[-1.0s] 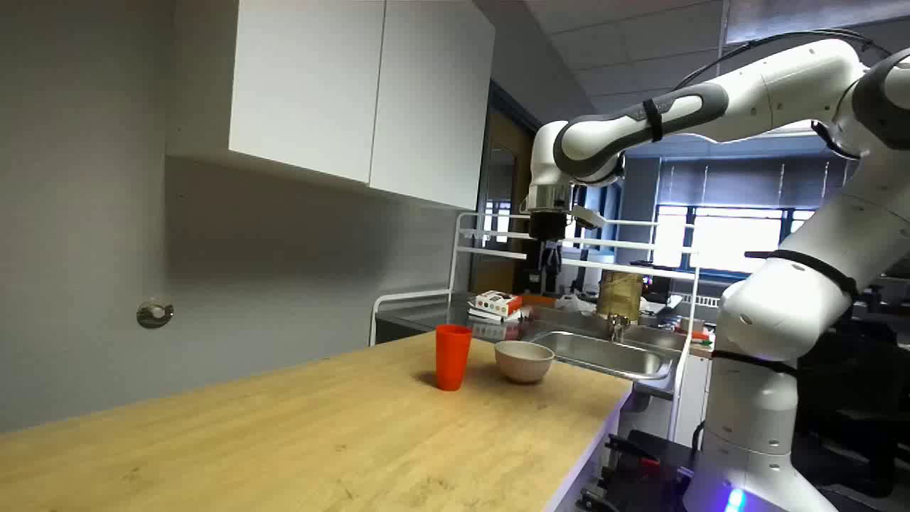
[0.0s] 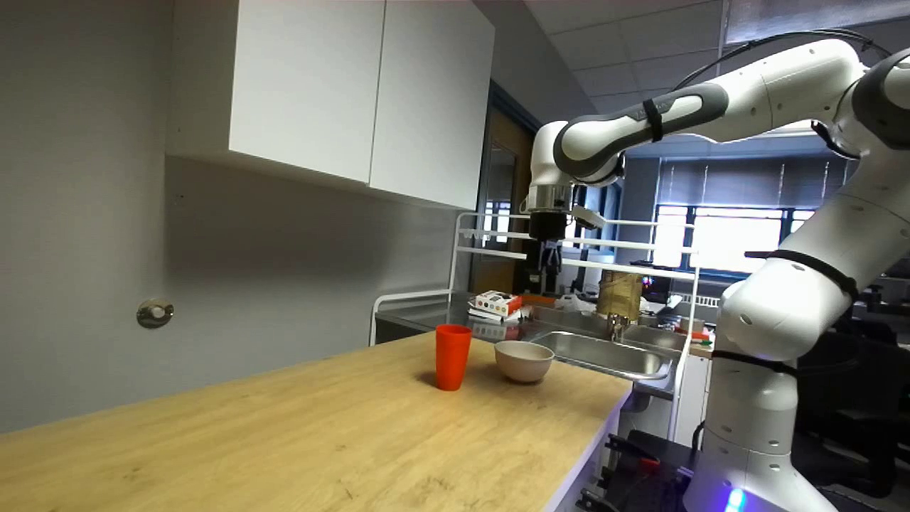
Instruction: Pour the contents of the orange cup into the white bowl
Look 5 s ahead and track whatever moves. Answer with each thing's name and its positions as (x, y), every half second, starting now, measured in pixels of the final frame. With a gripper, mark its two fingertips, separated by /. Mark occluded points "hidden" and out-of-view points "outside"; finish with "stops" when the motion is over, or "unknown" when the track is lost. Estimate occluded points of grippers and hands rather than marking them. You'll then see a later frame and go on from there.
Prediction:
gripper: (549, 291)/(536, 293) (550, 291)/(536, 293) (544, 292)/(530, 295) (522, 294)/(504, 296) (495, 299)/(473, 301) (466, 306)/(443, 309) (447, 319)/(421, 322) (445, 330)/(419, 334) (438, 341)/(422, 344) (430, 339)/(428, 339) (436, 332)/(435, 332)

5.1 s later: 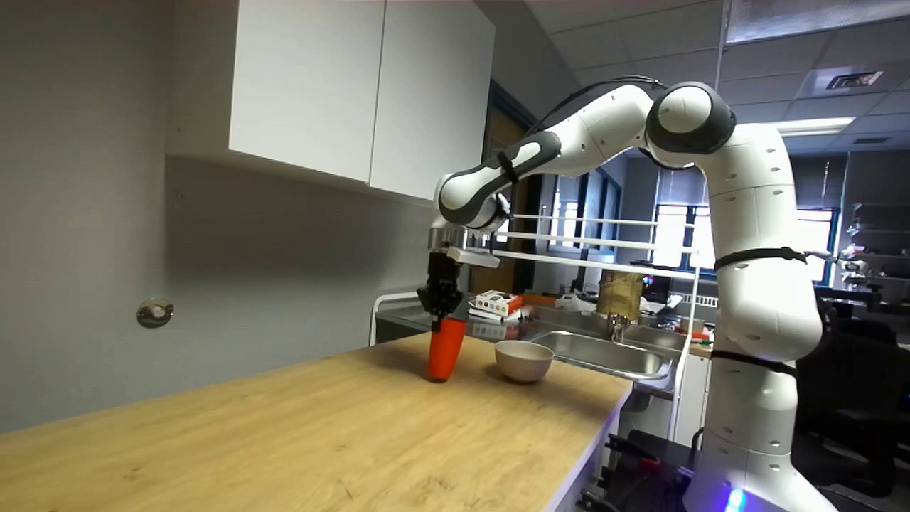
orange cup: (445, 348) (465, 339) (479, 341) (489, 336) (488, 324) (487, 313) (491, 310) (493, 311) (492, 302) (492, 295) (492, 293)
gripper: (438, 330)/(437, 330) (462, 320)/(461, 319) (478, 324)/(477, 323) (491, 318)/(490, 317) (495, 306)/(495, 304) (497, 297)/(497, 295) (505, 297)/(505, 295) (507, 300)/(507, 298) (507, 291)/(507, 290) (507, 285)/(508, 283) (507, 284)/(508, 282)

